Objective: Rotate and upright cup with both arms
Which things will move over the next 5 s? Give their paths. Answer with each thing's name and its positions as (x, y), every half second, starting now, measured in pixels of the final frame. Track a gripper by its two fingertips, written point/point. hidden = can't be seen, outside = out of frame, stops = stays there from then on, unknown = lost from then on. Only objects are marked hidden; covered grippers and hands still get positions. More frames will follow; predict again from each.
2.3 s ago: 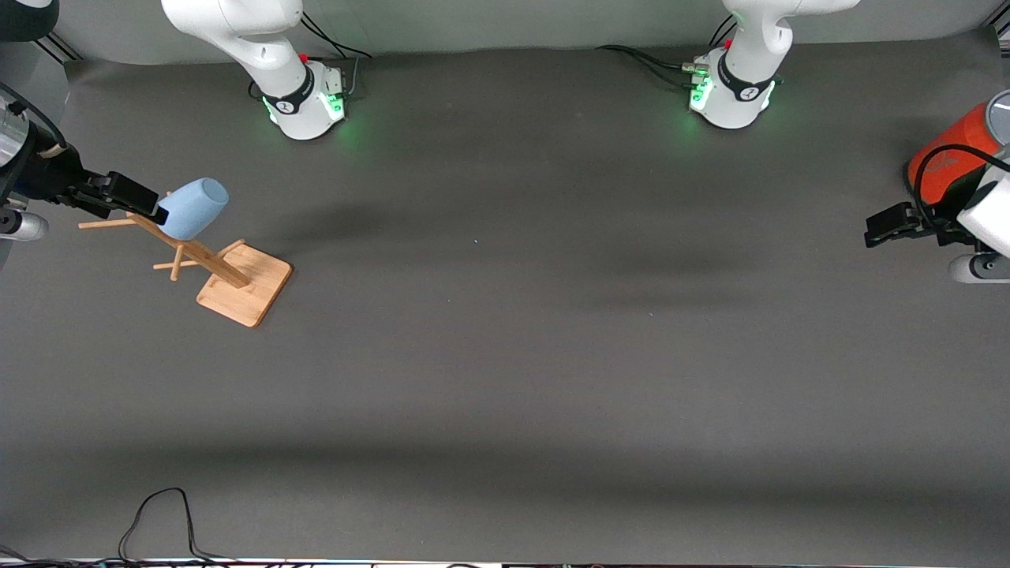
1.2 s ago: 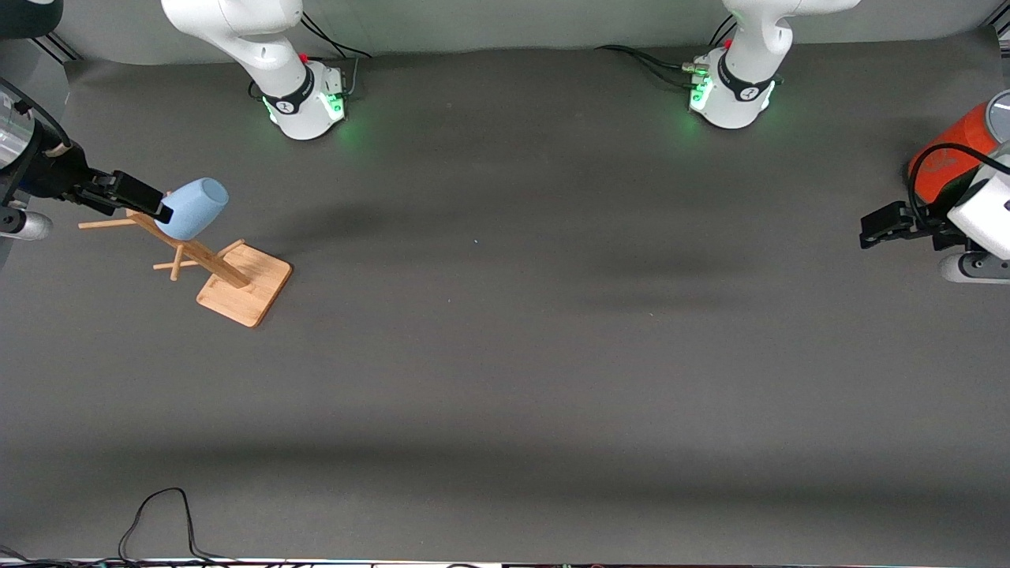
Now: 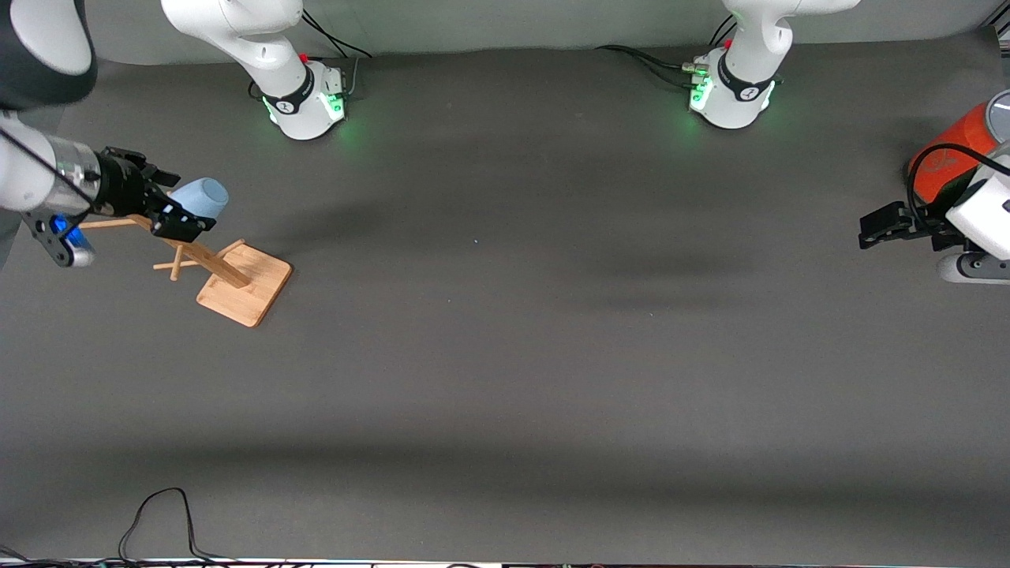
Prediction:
light blue cup: (193, 208) (193, 208) (193, 208) (193, 208) (193, 208) (193, 208) (190, 209) (196, 210) (207, 205) (214, 196) (232, 184)
robot's right gripper: (178, 182)/(210, 223) (171, 187)/(201, 229) (189, 181)/(221, 222) (199, 178)/(234, 216) (196, 177)/(231, 213) (201, 180)/(228, 207) (198, 181)/(226, 208) (199, 180)/(227, 208) (222, 178)/(251, 206) (218, 162)/(248, 190) (240, 150)/(271, 177)

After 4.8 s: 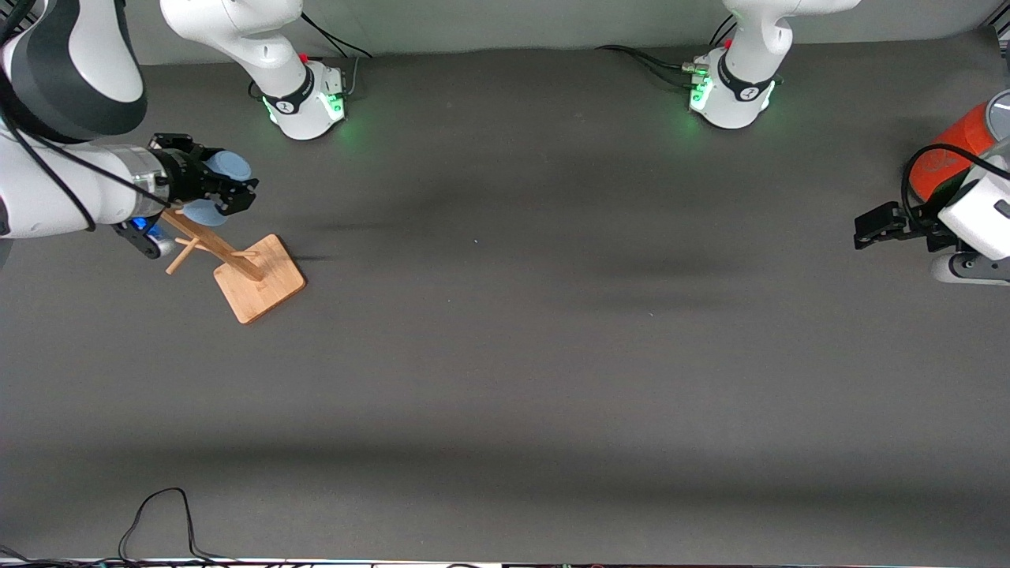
light blue cup: (218, 188) (247, 185) (307, 238) (408, 298) (512, 312) (557, 298) stops
robot's left gripper: (859, 243)/(927, 246) (860, 243)/(928, 246) (860, 243)/(928, 245) (859, 243)/(926, 246) (860, 243)/(927, 245) (865, 244)/(933, 245) (868, 244)/(936, 245) (868, 244)/(936, 246) (868, 245)/(936, 246) (850, 249)/(914, 252) (744, 287)/(802, 285)
robot's right gripper: (224, 155)/(254, 182) (253, 150)/(285, 175) (312, 203)/(342, 225) (410, 274)/(443, 288) (509, 289)/(541, 297) (551, 281)/(581, 285) (551, 277)/(580, 281) (546, 277)/(585, 283) (532, 266)/(575, 271) (449, 250)/(497, 251) (306, 255)/(358, 257)

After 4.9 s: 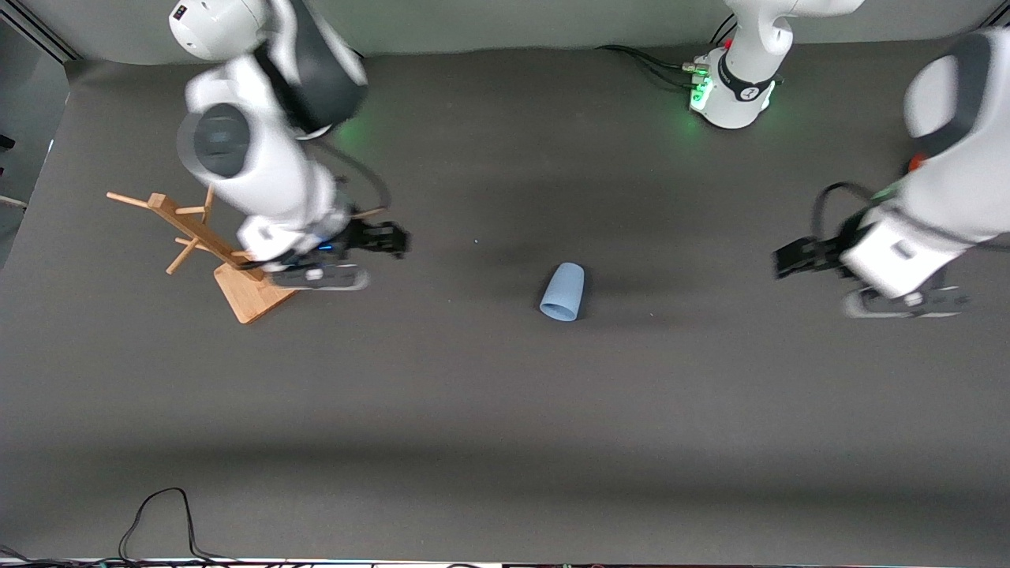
robot's left gripper: (780, 273)/(841, 272) (651, 313)/(702, 298) (614, 317)/(653, 289) (584, 323)/(611, 286) (553, 323)/(577, 287) (556, 311)/(579, 277) (566, 294)/(580, 275) (574, 281)/(576, 278) (569, 285)/(572, 282) (566, 303)/(567, 299) (548, 310)/(549, 305)
robot's right gripper: (344, 254)/(395, 254) (233, 250)/(287, 254) (174, 249)/(229, 253) (161, 251)/(218, 255) (160, 247)/(216, 250) (153, 231)/(208, 230) (159, 216)/(212, 213) (156, 207)/(210, 204) (148, 208)/(201, 204) (146, 208)/(199, 204) (139, 210)/(194, 206)

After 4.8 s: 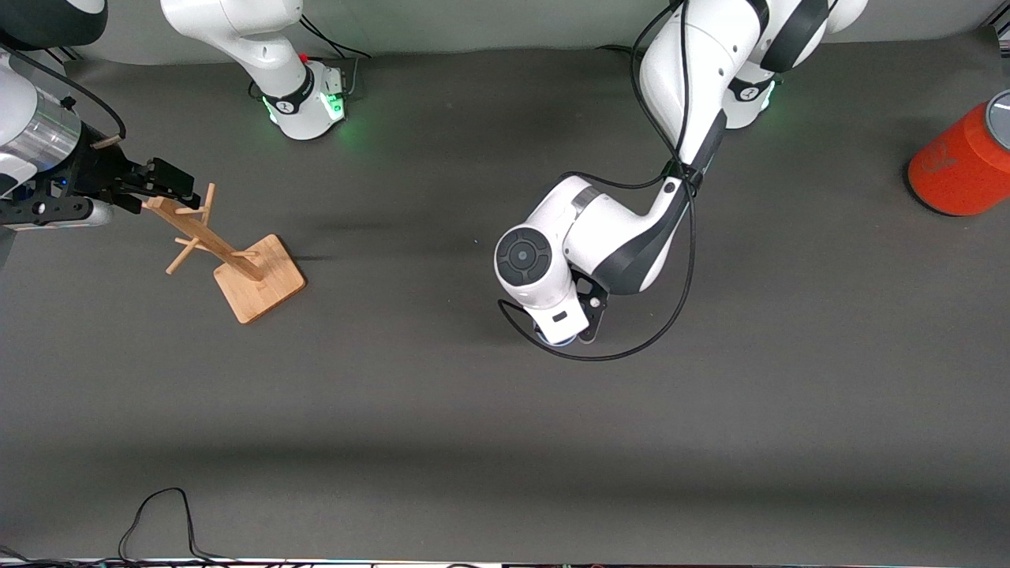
robot's left gripper: (559, 308)/(560, 303) (524, 292)/(525, 288) (518, 268)/(519, 264) (521, 265)/(522, 260) (519, 276)/(525, 247) (518, 276)/(527, 235) (534, 271)/(549, 226) (654, 294)/(680, 243) (819, 279)/(872, 240) (877, 235)/(944, 225) (883, 207)/(951, 206)
robot's right gripper: (142, 208)/(195, 205) (134, 217)/(190, 214) (128, 226)/(185, 223) (127, 225)/(185, 223) (128, 225)/(186, 222) (130, 226)/(187, 223) (130, 226)/(187, 223) (131, 224)/(187, 221) (131, 222)/(188, 219) (128, 222)/(184, 220) (115, 223)/(171, 222)

